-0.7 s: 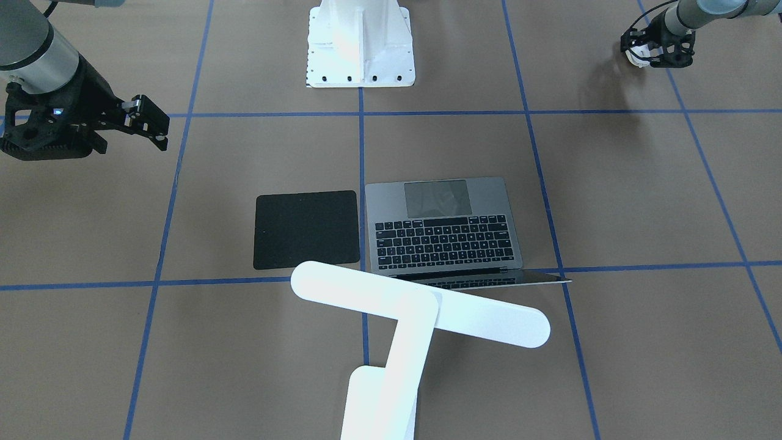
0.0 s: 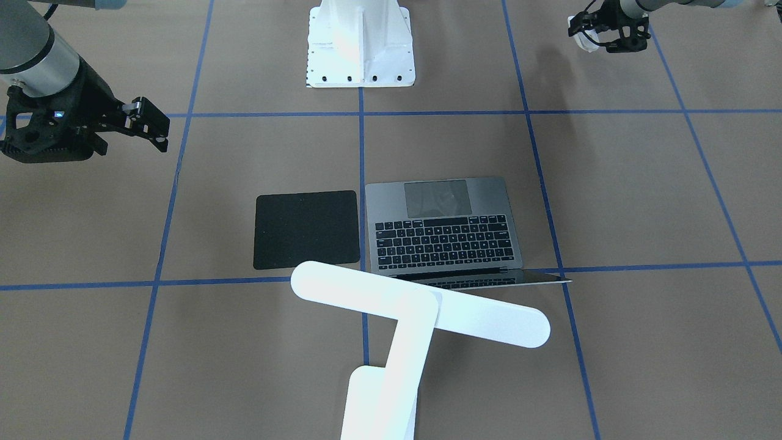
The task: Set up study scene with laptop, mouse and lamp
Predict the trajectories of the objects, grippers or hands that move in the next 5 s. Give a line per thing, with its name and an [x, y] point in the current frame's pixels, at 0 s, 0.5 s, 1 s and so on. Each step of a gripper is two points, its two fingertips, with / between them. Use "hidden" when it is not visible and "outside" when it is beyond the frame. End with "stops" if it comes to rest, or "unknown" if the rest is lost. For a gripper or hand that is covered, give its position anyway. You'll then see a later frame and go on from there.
white computer mouse: [588, 37] [524, 60] [461, 86] [399, 134] [349, 175] [339, 193] [330, 210] [323, 225] stops
robot's left gripper: [589, 33]/[569, 34] [526, 44]/[505, 46] [464, 81]/[439, 87] [405, 125]/[378, 131] [348, 175]/[319, 181] [337, 206]/[307, 209] [337, 219]/[308, 220] [339, 227]/[310, 228] [335, 223]/[304, 224] [331, 215]/[296, 216] [340, 202]/[295, 201]
robot's right gripper: [164, 148]/[108, 151] [159, 153]/[104, 157] [156, 155]/[101, 160] [148, 157]/[92, 160] [127, 159]/[71, 162] [121, 161]/[64, 164] [122, 162]/[65, 164] [122, 162]/[66, 165] [122, 163]/[66, 165] [121, 164]/[65, 166] [116, 167]/[59, 169]

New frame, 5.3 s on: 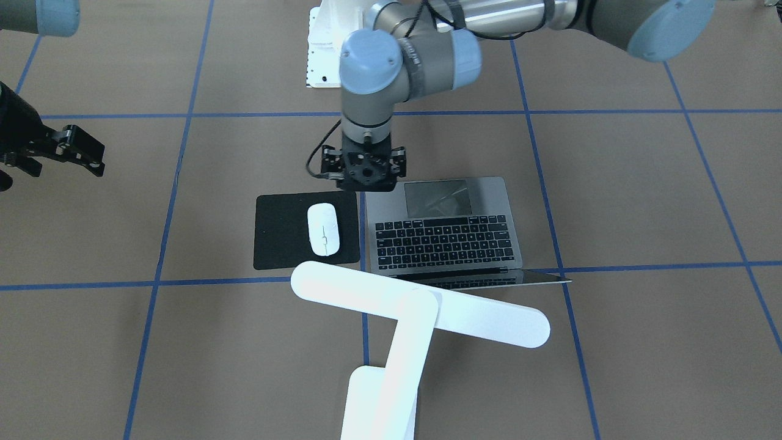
robot's left gripper: [388, 185]/[343, 184] [539, 162]/[494, 158] [767, 195]/[717, 190] outside outside outside stops
robot's right gripper: [99, 171]/[41, 171] [70, 183]/[8, 181] [8, 193]/outside outside outside outside outside outside outside outside outside

